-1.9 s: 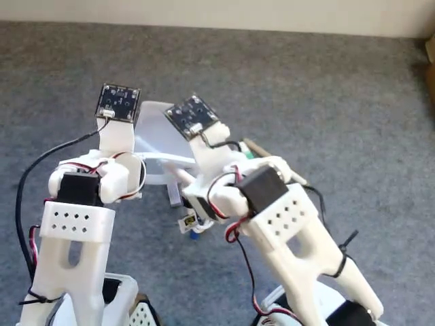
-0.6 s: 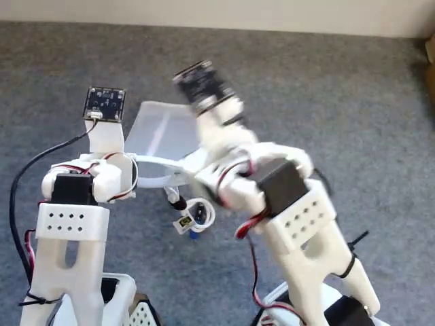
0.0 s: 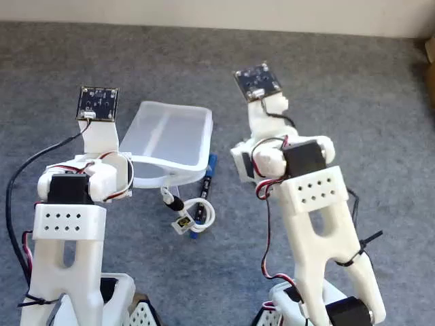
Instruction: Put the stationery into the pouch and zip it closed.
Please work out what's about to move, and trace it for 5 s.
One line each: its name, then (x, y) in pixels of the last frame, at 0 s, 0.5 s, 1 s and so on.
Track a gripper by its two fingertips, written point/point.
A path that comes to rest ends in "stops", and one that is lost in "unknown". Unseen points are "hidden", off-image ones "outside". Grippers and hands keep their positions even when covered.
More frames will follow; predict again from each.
translucent zipper pouch: (165, 145) (165, 145) (165, 145) (165, 145) (165, 145) (166, 145) (166, 145) (167, 145) (171, 145) (172, 149) (175, 154)
green and white glue stick: hidden (253, 161) (253, 161) (254, 162) (255, 165) (260, 170) (259, 181) (229, 211) (196, 220) (190, 213) (183, 210)
pale pink pen: (155, 141) (154, 141) (154, 141) (154, 141) (154, 141) (154, 139) (154, 139) (155, 139) (157, 139) (157, 144) (161, 147)
left gripper: (119, 175)/(119, 169) (120, 177)/(120, 170) (120, 177)/(120, 170) (120, 177)/(120, 170) (120, 177)/(120, 170) (121, 177)/(121, 171) (121, 177)/(121, 171) (122, 177)/(122, 171) (129, 179)/(129, 173) (131, 184)/(131, 178) (132, 186)/(132, 180)
right gripper: (245, 160)/(267, 152) (249, 169)/(270, 161) (249, 173)/(269, 163) (249, 173)/(267, 164) (252, 176)/(266, 167) (258, 179)/(269, 171) (257, 191)/(269, 182) (230, 222)/(241, 211) (199, 233)/(209, 221) (190, 224)/(200, 213) (183, 220)/(194, 209)

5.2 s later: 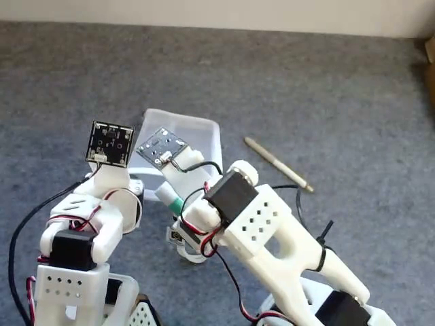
translucent zipper pouch: (176, 156) (175, 156) (174, 156) (171, 162) (174, 160) (180, 149) (182, 138) (182, 133) (181, 130) (183, 137) (184, 141)
green and white glue stick: (181, 209) (178, 211) (181, 190) (189, 186) (189, 171) (174, 151) (166, 126) (174, 102) (169, 94) (220, 104) (255, 112)
left gripper: (133, 186)/(133, 180) (133, 187)/(133, 181) (133, 186)/(133, 180) (129, 183)/(129, 177) (129, 167)/(129, 161) (133, 144)/(133, 138) (136, 130)/(136, 124) (137, 129)/(137, 123) (137, 128)/(137, 122) (139, 128)/(139, 122) (141, 129)/(141, 123)
right gripper: (181, 219)/(192, 209) (177, 216)/(188, 206) (179, 205)/(189, 195) (188, 202)/(201, 190) (184, 188)/(203, 176) (163, 162)/(186, 151) (152, 131)/(176, 123) (160, 106)/(183, 99) (155, 98)/(178, 93) (159, 104)/(188, 90) (192, 118)/(221, 103)

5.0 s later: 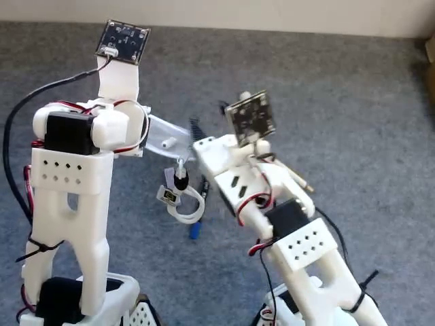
translucent zipper pouch: (184, 141) (173, 135) (159, 132) (148, 123) (140, 120) (139, 119) (139, 118) (139, 116) (148, 116) (170, 113) (182, 110)
blue and black marker: (203, 196) (203, 196) (203, 196) (203, 196) (203, 196) (203, 197) (202, 198) (205, 195) (215, 189) (229, 186) (239, 174)
left gripper: (141, 129)/(141, 123) (130, 131)/(130, 125) (112, 135)/(112, 128) (97, 134)/(96, 128) (85, 136)/(84, 130) (83, 136)/(82, 130) (83, 135)/(82, 129) (84, 133)/(82, 127) (97, 124)/(97, 117) (126, 107)/(126, 101) (140, 97)/(141, 90)
right gripper: (192, 118)/(221, 103) (249, 140)/(280, 132) (246, 162)/(275, 156) (227, 161)/(253, 157) (209, 155)/(234, 153) (204, 157)/(225, 156) (203, 161)/(219, 160) (204, 158)/(215, 158) (212, 150)/(224, 150) (226, 143)/(239, 144) (236, 130)/(248, 131)

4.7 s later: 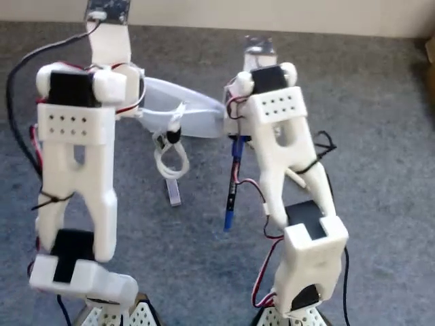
translucent zipper pouch: (179, 110) (185, 110) (171, 115) (156, 121) (154, 124) (153, 125) stops
blue and black marker: (234, 181) (242, 170) (228, 148) (215, 127) (183, 106) (167, 62) (145, 67) (141, 87) (139, 105) (147, 122) hidden
left gripper: (135, 98)/(136, 92) (143, 96)/(144, 90) (129, 104)/(129, 98) (114, 113)/(114, 107) (111, 117)/(111, 111) (110, 120)/(110, 113) (110, 120)/(110, 113) (108, 119)/(108, 113) stops
right gripper: (232, 138)/(245, 139) (238, 125)/(251, 125) (222, 101)/(237, 100) (206, 77)/(222, 74) (175, 60)/(192, 52) (163, 15)/(184, 8) (137, 24)/(154, 17) (131, 53)/(147, 46) (127, 82)/(141, 74) (141, 113)/(154, 104) (138, 132)/(160, 114)

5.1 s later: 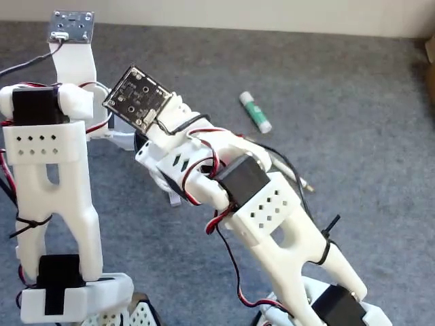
translucent zipper pouch: (150, 126) (150, 126) (146, 125) (128, 120) (109, 116) (105, 114) (104, 112) (107, 113) (128, 115) (142, 116) (143, 116)
small lavender rectangular case: (173, 187) (173, 187) (173, 187) (173, 187) (173, 187) (173, 187) (174, 187) (192, 188) (212, 172) (215, 140) (180, 105)
left gripper: (107, 122)/(107, 115) (105, 122)/(105, 115) (101, 122)/(101, 116) (81, 123)/(80, 116) (62, 123)/(60, 117) (57, 123)/(55, 117) (57, 123)/(55, 117) (61, 122)/(58, 116) (85, 120)/(83, 113) (102, 118)/(101, 112) (103, 117)/(103, 111)
right gripper: (137, 135)/(160, 115) (173, 138)/(201, 119) (236, 138)/(266, 124) (206, 158)/(232, 146) (176, 178)/(198, 169) (168, 182)/(185, 175) (166, 183)/(177, 178) (183, 182)/(194, 177) (201, 164)/(212, 159) (203, 127)/(219, 122) (164, 93)/(182, 82)

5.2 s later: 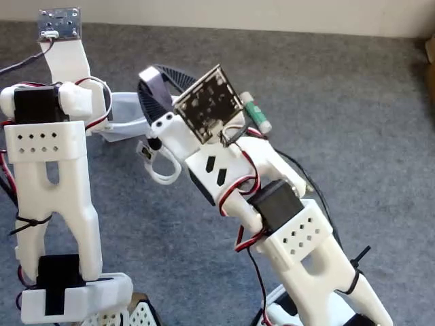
small lavender rectangular case: (158, 91) (136, 88) (119, 85) (121, 87) (124, 88) (125, 88) (127, 92) (128, 94) hidden hidden hidden
right gripper: (141, 80)/(157, 66) (116, 77)/(134, 62) (97, 75)/(116, 59) (102, 77)/(121, 61) (106, 80)/(126, 63) (110, 79)/(126, 66) (113, 84)/(127, 72) (114, 85)/(135, 67) (119, 91)/(144, 70) (133, 92)/(159, 72) (164, 59)/(192, 47)

